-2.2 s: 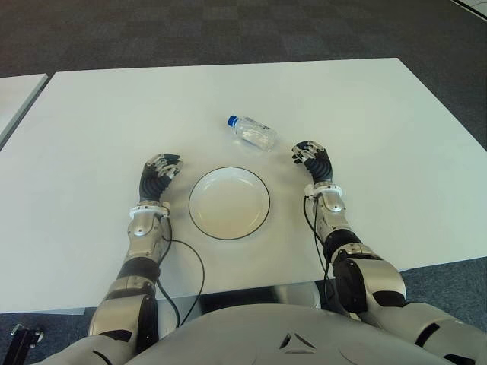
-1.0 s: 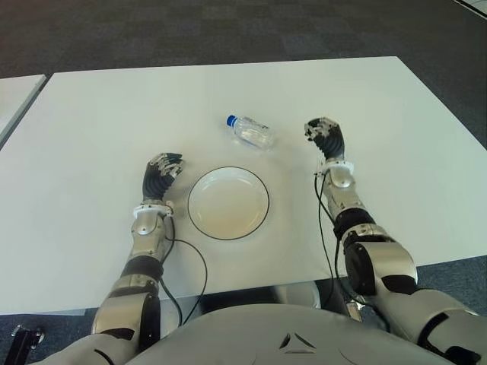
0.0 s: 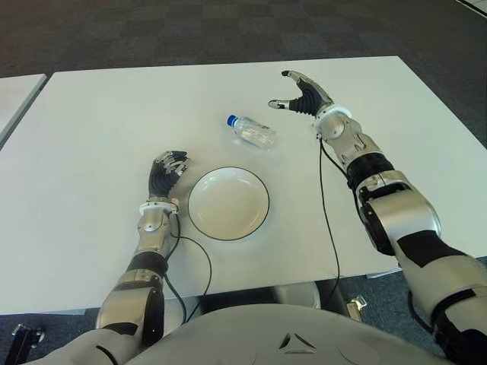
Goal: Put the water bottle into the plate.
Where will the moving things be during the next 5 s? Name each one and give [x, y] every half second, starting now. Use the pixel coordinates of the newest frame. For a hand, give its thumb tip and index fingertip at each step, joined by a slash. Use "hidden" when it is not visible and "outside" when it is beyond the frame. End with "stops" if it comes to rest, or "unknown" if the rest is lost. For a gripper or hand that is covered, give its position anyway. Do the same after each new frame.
left robot hand: [189, 160]/[186, 153] [191, 159]/[188, 152] [190, 158]/[187, 152] [189, 159]/[186, 153] [188, 159]/[186, 153] [187, 160]/[185, 154] [186, 160]/[183, 154] [183, 165]/[182, 156] [180, 168]/[179, 159] [176, 170]/[174, 162] [172, 172]/[170, 165]
right robot hand: [269, 103]/[282, 73] [262, 114]/[276, 92] [268, 123]/[281, 103] [268, 126]/[280, 104] [258, 120]/[268, 96] [250, 114]/[263, 91] [242, 87]/[256, 61] [228, 95]/[243, 71] [223, 119]/[235, 98] [223, 132]/[234, 113] [222, 130]/[233, 113]

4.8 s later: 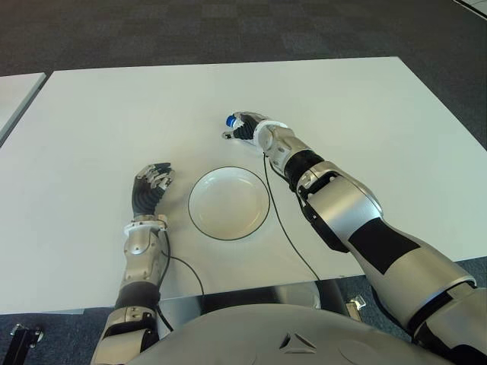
clear water bottle with blue cap: [252, 133] [245, 135] [238, 136] [238, 136] [244, 135] [243, 136] [239, 139] [238, 140] [235, 142] [232, 143] [229, 144]
left robot hand: [173, 172]/[170, 164] [172, 173]/[169, 166] [168, 176]/[166, 168] [167, 179]/[164, 170] [167, 179]/[164, 171] [168, 179]/[166, 171] [170, 178]/[167, 170] [170, 178]/[167, 170] [169, 178]/[166, 170] [168, 180]/[165, 172] [166, 182]/[163, 174]
right robot hand: [222, 135]/[234, 116] [222, 122]/[233, 109] [231, 107]/[234, 103] [233, 107]/[237, 102] [228, 129]/[233, 113] [230, 140]/[233, 116] [230, 137]/[232, 112] [232, 131]/[230, 103] [235, 128]/[233, 97] [238, 134]/[236, 109] [241, 140]/[237, 122]

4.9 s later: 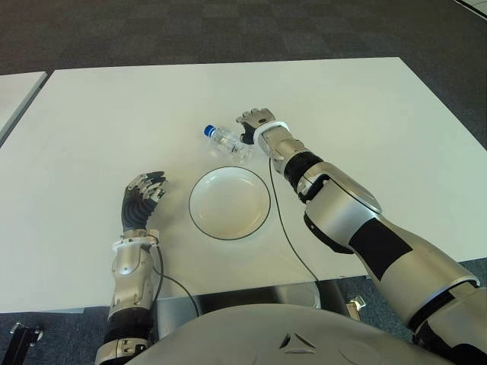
right robot hand: [241, 140]/[237, 120] [242, 142]/[238, 127] [241, 142]/[238, 130] [240, 141]/[237, 130] [234, 133]/[234, 118] [227, 124]/[231, 106] [222, 116]/[228, 94] [221, 111]/[225, 84] [229, 116]/[235, 84] [240, 115]/[252, 88] [242, 120]/[255, 95]

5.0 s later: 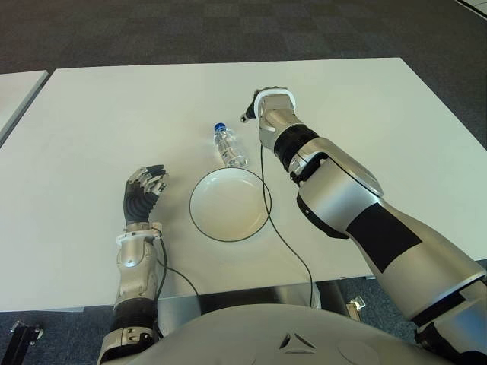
right robot hand: [242, 119]/[255, 94] [243, 125]/[256, 100] [233, 120]/[245, 95] [226, 112]/[237, 79] [220, 107]/[231, 70] [211, 104]/[224, 67] [201, 99]/[216, 64] [207, 97]/[223, 72] [216, 101]/[233, 81] [231, 107]/[247, 90] [243, 125]/[258, 107]

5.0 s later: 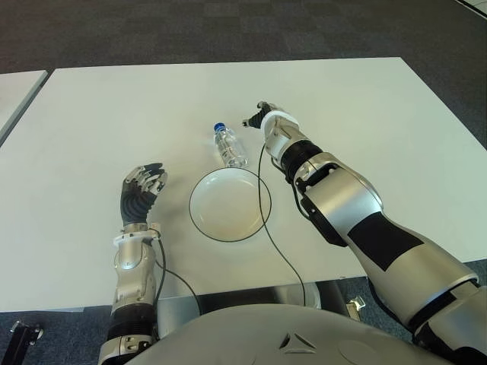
left robot hand: [166, 174]/[162, 164] [164, 178]/[160, 170] [163, 179]/[159, 171] [161, 181]/[158, 172] [161, 182]/[157, 173] [166, 179]/[163, 170] [172, 175]/[168, 166] [176, 169]/[171, 159] [175, 165]/[171, 155] [172, 154]/[167, 143] [172, 129]/[160, 113]
right robot hand: [243, 123]/[258, 106] [253, 144]/[264, 122] [250, 145]/[258, 121] [247, 145]/[253, 119] [237, 138]/[244, 111] [241, 127]/[249, 111] [247, 121]/[255, 114] [266, 137]/[271, 128] [285, 150]/[288, 140] [293, 164]/[296, 154] [296, 168]/[298, 159]

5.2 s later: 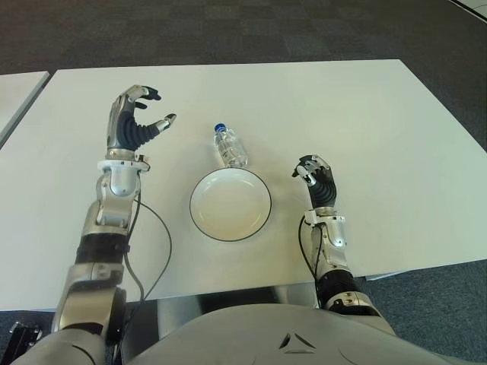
clear water bottle with blue cap: [230, 147] [230, 147] [230, 147] [230, 147] [230, 147] [227, 147] [225, 147] [224, 147] [223, 147] [218, 143] [214, 140]
left robot hand: [175, 115]/[158, 94] [191, 111]/[174, 67] [206, 115]/[203, 62] [209, 134]/[225, 90] [211, 157]/[242, 130] [212, 168]/[245, 149] [212, 171]/[244, 154] [211, 171]/[243, 153] [211, 171]/[241, 151] [220, 159]/[240, 131] [228, 147]/[238, 112]
right robot hand: [297, 168]/[299, 160] [297, 168]/[299, 161] [297, 168]/[299, 162] [298, 168]/[300, 163] [300, 169]/[301, 163] [304, 171]/[306, 166] [309, 174]/[311, 169] [314, 176]/[316, 172] [318, 179]/[320, 174] stops

